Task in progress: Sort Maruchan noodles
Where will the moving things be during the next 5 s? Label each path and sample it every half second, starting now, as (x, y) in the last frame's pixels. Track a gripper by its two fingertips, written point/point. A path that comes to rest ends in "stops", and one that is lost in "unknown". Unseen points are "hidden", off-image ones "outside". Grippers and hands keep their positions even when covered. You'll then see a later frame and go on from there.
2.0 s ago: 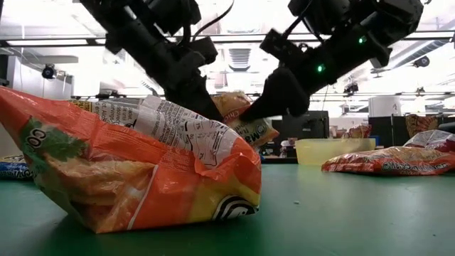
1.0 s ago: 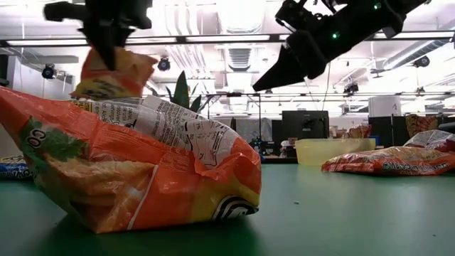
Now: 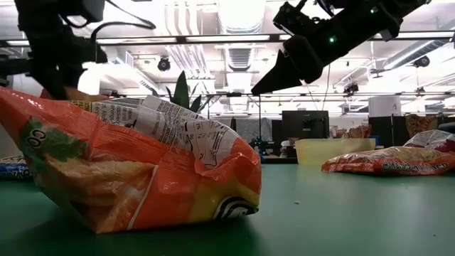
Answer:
robot's left gripper: (72, 107)/(69, 108) (76, 119)/(70, 122) (93, 103)/(83, 111) (127, 66)/(125, 71) (146, 71)/(152, 70) (141, 111)/(152, 112) (141, 129)/(153, 134) (139, 138)/(151, 143) (139, 145)/(142, 146) (140, 125)/(140, 125) (180, 86)/(180, 86)
robot's right gripper: (255, 90)/(258, 90) (255, 90)/(258, 89) (254, 90)/(258, 90) (256, 75)/(260, 76) (271, 35)/(276, 40) (285, 43)/(287, 47) (285, 44)/(288, 48) (286, 46)/(289, 51) (287, 47)/(289, 51) (287, 47)/(289, 51) (282, 46)/(283, 52)

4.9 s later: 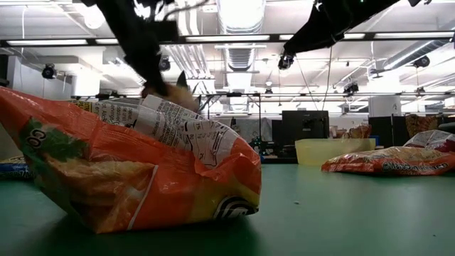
red ramen packet: (171, 111) (203, 108) (235, 104) (245, 98) (256, 100) (283, 109) (313, 119) (332, 130) (334, 139) stops
robot's left gripper: (167, 94)/(167, 94) (212, 84)/(212, 84) (225, 86)/(225, 86) (232, 71)/(232, 71) (215, 56)/(215, 56) (188, 20)/(188, 19) (165, 43)/(167, 45) (153, 51)/(156, 54) stops
robot's right gripper: (285, 48)/(287, 52) (263, 45)/(263, 57) (249, 82)/(250, 87) (240, 93)/(238, 98) (249, 95)/(248, 97) (259, 93)/(261, 94) (310, 108)/(315, 108) (327, 125)/(331, 124) (330, 137)/(334, 136) (331, 147)/(335, 146) (329, 143)/(339, 140)

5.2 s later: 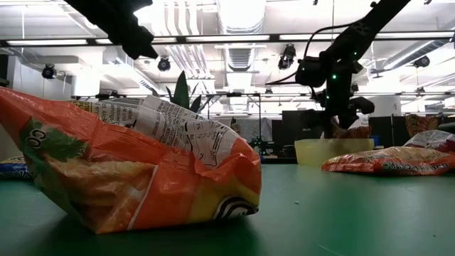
robot's left gripper: (153, 53)/(156, 55) (153, 53)/(156, 56) (162, 57)/(165, 58) (190, 67)/(192, 68) (189, 45)/(190, 47) (168, 53)/(168, 55) (155, 55)/(156, 57) (155, 56)/(155, 58) (155, 56)/(156, 58) (155, 56)/(156, 58) (162, 53)/(162, 55)
robot's right gripper: (329, 140)/(340, 138) (330, 127)/(341, 124) (324, 102)/(334, 101) (301, 88)/(307, 92) (272, 87)/(277, 92) (240, 104)/(253, 110) (241, 155)/(242, 143) (234, 163)/(239, 151) (236, 164)/(237, 161) (244, 142)/(244, 142) (259, 98)/(259, 98)

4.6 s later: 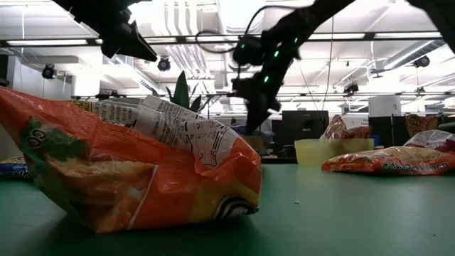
blue ramen packet: (249, 143) (253, 150) (258, 157) (259, 158) (258, 158) (248, 155) (239, 153) (235, 149) (241, 124) (313, 45) hidden
robot's left gripper: (155, 56)/(156, 58) (167, 50)/(166, 51) (211, 81)/(210, 83) (237, 133)/(237, 133) (232, 153)/(232, 153) (229, 159)/(229, 159) (228, 160)/(228, 160) (223, 154)/(223, 154) (203, 116)/(203, 116) (193, 69)/(193, 69) (195, 65)/(195, 65)
robot's right gripper: (249, 134)/(249, 134) (261, 92)/(261, 92) (280, 122)/(280, 122) (290, 143)/(292, 144) (273, 140)/(289, 148) (260, 153)/(280, 165) (245, 143)/(256, 156) (247, 144)/(251, 149) (248, 118)/(248, 118) (317, 22)/(317, 23) outside

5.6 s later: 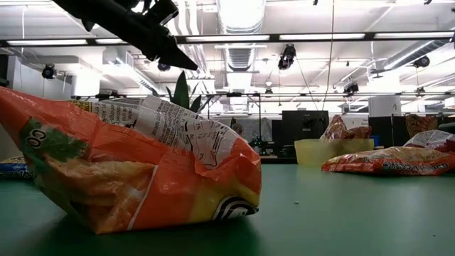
robot's left gripper: (196, 67)/(196, 67) (196, 66)/(196, 66) (196, 66)/(196, 66) (197, 64)/(197, 64) (191, 68)/(191, 68) (135, 78)/(135, 78) (94, 122)/(94, 122) (95, 163)/(95, 163) (105, 172)/(105, 172) (110, 170)/(110, 170) (114, 169)/(114, 169)
robot's right gripper: outside outside outside (450, 37)/(451, 40) (333, 58)/(333, 58) (243, 72)/(243, 72) (207, 105)/(209, 108) (181, 127)/(199, 148) (162, 136)/(183, 166) (153, 118)/(171, 153) (141, 144)/(161, 176)

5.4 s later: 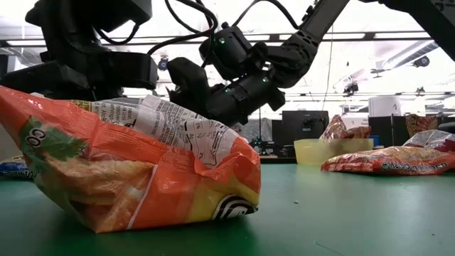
blue ramen packet: hidden hidden hidden hidden (316, 33) (408, 17) hidden hidden hidden hidden hidden
robot's left gripper: (113, 169)/(113, 169) (123, 110)/(123, 110) (148, 34)/(148, 34) (163, 25)/(163, 25) (167, 24)/(167, 24) (178, 19)/(178, 19) (181, 15)/(181, 15) (181, 16)/(181, 16) (181, 16)/(181, 16) (179, 12)/(179, 12) (179, 12)/(179, 12)
robot's right gripper: (144, 147)/(156, 168) (148, 135)/(152, 146) (148, 134)/(149, 139) (160, 69)/(160, 73) outside outside outside outside outside outside outside

